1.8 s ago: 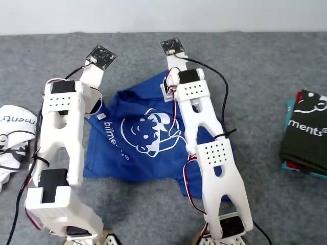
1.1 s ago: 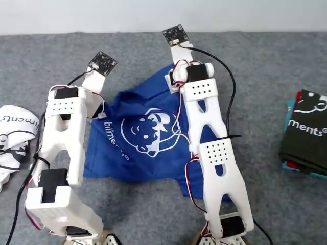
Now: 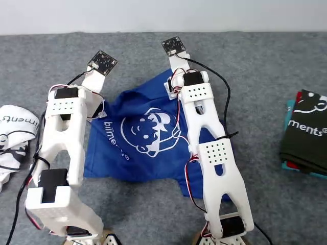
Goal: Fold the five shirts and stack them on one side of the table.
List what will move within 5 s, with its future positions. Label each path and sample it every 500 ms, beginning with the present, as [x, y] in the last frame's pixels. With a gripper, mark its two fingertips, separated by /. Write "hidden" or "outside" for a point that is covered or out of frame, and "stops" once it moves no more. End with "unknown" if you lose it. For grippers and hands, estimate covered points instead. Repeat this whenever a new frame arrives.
left gripper: [98, 117]/[89, 109] [102, 117]/[93, 109] [106, 117]/[96, 109] [106, 122]/[100, 116] [107, 123]/[103, 118] [107, 123]/[104, 120] [112, 117]/[109, 115] [109, 114]/[107, 112] [108, 117]/[106, 114] stops
right gripper: [176, 86]/[180, 85] [178, 82]/[182, 81] [187, 91]/[191, 90] [186, 90]/[190, 89] [185, 90]/[189, 89] [185, 90]/[188, 89] [193, 87]/[197, 86] [196, 98]/[200, 97] [191, 113]/[195, 111] [188, 120]/[192, 118] [192, 124]/[196, 122]

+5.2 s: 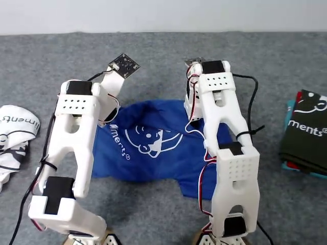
blue printed T-shirt: [164, 144] [163, 132] [162, 120] [171, 91] [178, 85] [176, 133] [188, 142] [186, 132] [184, 116] [181, 105] [181, 112]
left gripper: [108, 117]/[105, 115] [97, 87]/[94, 84] [87, 57]/[83, 54] [59, 26]/[54, 23] [20, 16]/[13, 12] [12, 54]/[4, 48] [29, 88]/[20, 80] [57, 78]/[50, 70] [86, 62]/[81, 55] [101, 42]/[97, 37] [108, 56]/[105, 52]
right gripper: [196, 126]/[200, 124] [208, 94]/[213, 92] [221, 62]/[226, 59] [252, 30]/[258, 27] [302, 37]/[307, 33] [323, 91]/[326, 84] [314, 99]/[319, 93] [295, 68]/[302, 63] [281, 41]/[287, 37] [270, 30]/[276, 26] [259, 55]/[264, 52]

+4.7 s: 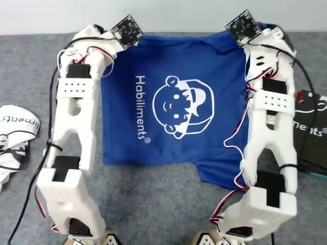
blue printed T-shirt: [180, 103] [182, 118] [184, 130] [186, 133] [187, 137] stops
left gripper: [106, 36]/[101, 30] [110, 70]/[107, 66] [114, 101]/[112, 98] [114, 114]/[112, 111] [114, 128]/[113, 125] [114, 137]/[113, 134] [113, 132]/[112, 129] [112, 126]/[110, 123] [109, 125]/[100, 116] [129, 139]/[118, 126] [165, 163]/[157, 150]
right gripper: [267, 29]/[272, 25] [254, 73]/[259, 70] [245, 112]/[249, 110] [246, 127]/[250, 125] [247, 142]/[251, 141] [249, 154]/[253, 154] [253, 153]/[257, 153] [256, 152]/[264, 153] [257, 152]/[269, 153] [259, 151]/[272, 152] [262, 148]/[276, 150]

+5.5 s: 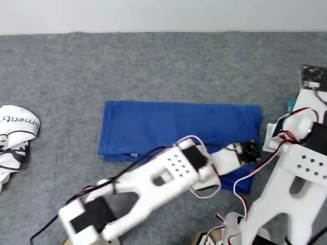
left gripper: [200, 187]/[197, 174] [226, 202]/[223, 187] [230, 199]/[227, 185] [230, 200]/[228, 186] [233, 192]/[229, 178] [231, 190]/[227, 177] [223, 182]/[217, 170] [227, 179]/[222, 167] [223, 166]/[216, 155] [230, 179]/[224, 167] [227, 181]/[221, 169]
right gripper: [266, 145]/[281, 148] [266, 145]/[281, 148] [266, 145]/[281, 148] [266, 145]/[281, 148] [266, 145]/[281, 148] [265, 145]/[280, 148] [272, 138]/[286, 142] [274, 137]/[288, 141] [276, 138]/[290, 143] stops

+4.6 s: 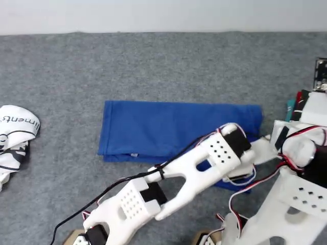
left gripper: [232, 183]/[226, 170] [226, 181]/[220, 168] [227, 180]/[222, 168] [231, 172]/[225, 162] [229, 173]/[224, 164] [226, 170]/[221, 161] [221, 158]/[215, 151] [216, 147]/[211, 140] [223, 159]/[218, 150] [229, 170]/[224, 161] [225, 165]/[220, 156]

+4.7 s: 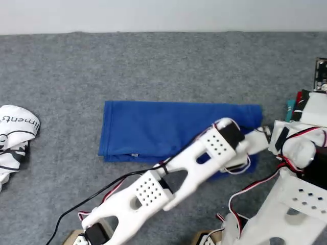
left gripper: [230, 171]/[225, 162] [222, 161]/[217, 153] [215, 151]/[209, 143] [208, 145]/[203, 137] [207, 140]/[202, 133] [207, 142]/[202, 134] [204, 143]/[199, 135] [197, 129]/[191, 122] [202, 136]/[196, 128] [188, 123]/[181, 116] [193, 136]/[187, 128]
right gripper: [276, 138]/[290, 143] [282, 141]/[295, 146] [288, 143]/[300, 149] [291, 147]/[304, 154] [291, 149]/[303, 156] [290, 150]/[303, 157] [289, 151]/[302, 158] [289, 151]/[302, 158] [285, 153]/[298, 159] [262, 161]/[277, 165] [253, 163]/[268, 165]

